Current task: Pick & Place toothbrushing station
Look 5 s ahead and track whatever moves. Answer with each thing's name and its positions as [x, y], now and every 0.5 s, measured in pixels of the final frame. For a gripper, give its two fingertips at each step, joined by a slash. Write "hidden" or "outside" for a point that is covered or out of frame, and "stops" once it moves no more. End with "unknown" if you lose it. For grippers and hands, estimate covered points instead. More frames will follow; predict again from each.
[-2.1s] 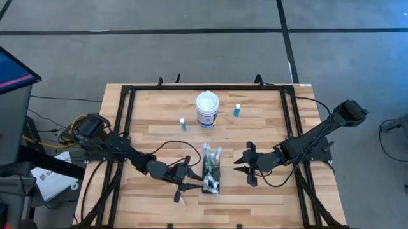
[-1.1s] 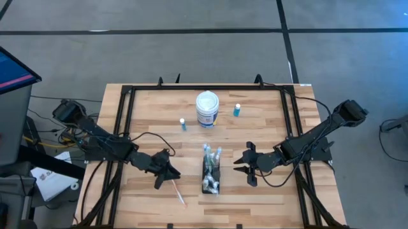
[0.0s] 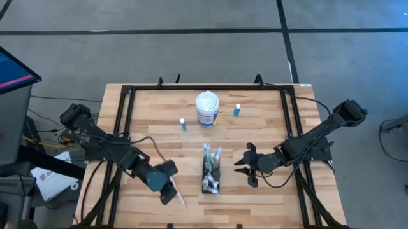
wrapped orange and white toothbrush: [178, 191] [178, 191] [178, 191] [178, 191] [179, 191] [179, 190] [180, 189] [180, 189] [180, 188] [180, 186] [179, 183]
robot's left gripper: [177, 193]/[177, 193] [170, 185]/[172, 187] [168, 185]/[173, 188] [168, 187]/[173, 191] [170, 184]/[175, 187] [171, 180]/[177, 183] [172, 177]/[178, 180] [172, 176]/[177, 178] [174, 176]/[179, 178] [176, 175]/[178, 175] [180, 174]/[180, 174]

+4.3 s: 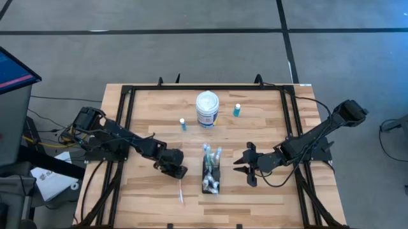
wrapped orange and white toothbrush: [180, 188] [180, 184] [180, 180] [184, 173] [191, 170] [196, 169] [198, 173] [199, 178] [202, 181] stops
robot's left gripper: [175, 176]/[178, 178] [179, 173]/[179, 173] [183, 170]/[183, 170] [186, 165]/[186, 165] [192, 164]/[192, 164] [198, 161]/[198, 161] [198, 168]/[198, 168] [200, 175]/[200, 175] [202, 178]/[202, 178] stops

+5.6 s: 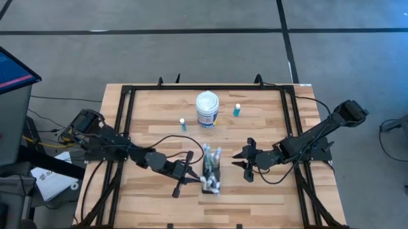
robot's left gripper: [204, 182]/[204, 182] [206, 185]/[206, 185] [206, 186]/[206, 186] [206, 185]/[206, 186] [207, 181]/[205, 187] [205, 174]/[202, 182] [203, 170]/[201, 178] [204, 166]/[203, 174] [204, 166]/[203, 174] [202, 164]/[201, 172] [202, 164]/[200, 172]
robot's right gripper: [232, 163]/[233, 158] [232, 163]/[233, 158] [232, 163]/[233, 158] [232, 163]/[233, 158] [232, 158]/[233, 153] [232, 140]/[234, 136] [236, 125]/[239, 122] [238, 116]/[242, 113] [238, 111]/[244, 107] [239, 109]/[246, 105] [235, 110]/[241, 106]

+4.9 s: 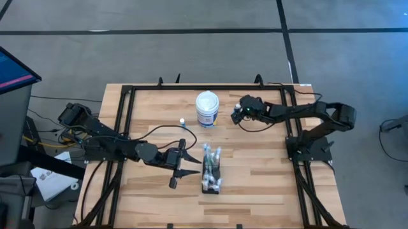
teal bottle with white cap: [237, 110] [236, 110] [235, 111] [235, 112] [235, 120] [233, 135] [231, 148] [226, 159] [220, 165] [215, 166] [213, 167]
robot's right gripper: [235, 110]/[241, 106] [234, 109]/[239, 105] [234, 109]/[237, 107] [234, 109]/[237, 107] [235, 116]/[237, 114] [233, 133]/[234, 130] [232, 145]/[233, 142] [228, 158]/[228, 154] [219, 165]/[219, 161] [214, 168]/[214, 164] [213, 167]/[213, 163]

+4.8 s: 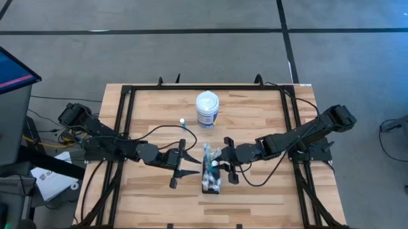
teal bottle with white cap: [213, 166] [212, 167] [211, 168] [210, 169] [209, 170] [208, 171] stops
robot's left gripper: [202, 164]/[200, 172] [202, 164]/[200, 172] [201, 164]/[200, 172] [201, 164]/[200, 172] [201, 164]/[200, 172] [201, 164]/[200, 173] [201, 165]/[200, 173] [201, 165]/[200, 173] [201, 164]/[200, 172] [201, 164]/[200, 172] [200, 150]/[201, 158]
robot's right gripper: [213, 167]/[213, 163] [212, 167]/[212, 163] [210, 168]/[210, 165] [210, 169]/[210, 165] [208, 172]/[208, 168] [208, 172]/[208, 168] [206, 174]/[206, 170] [206, 175]/[206, 169] [207, 173]/[206, 168] [210, 171]/[209, 165] [218, 166]/[217, 160]

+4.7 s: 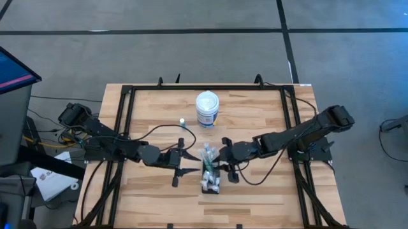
robot's left gripper: [201, 161]/[200, 169] [197, 143]/[199, 151] [194, 128]/[197, 134] [191, 119]/[194, 125] [188, 115]/[192, 119] [184, 115]/[188, 120] [182, 115]/[186, 119] [181, 115]/[185, 120] [180, 117]/[184, 121] stops
robot's right gripper: [213, 169]/[212, 163] [220, 165]/[220, 159] [223, 165]/[222, 159] [224, 163]/[224, 158] [226, 158]/[226, 152] stops

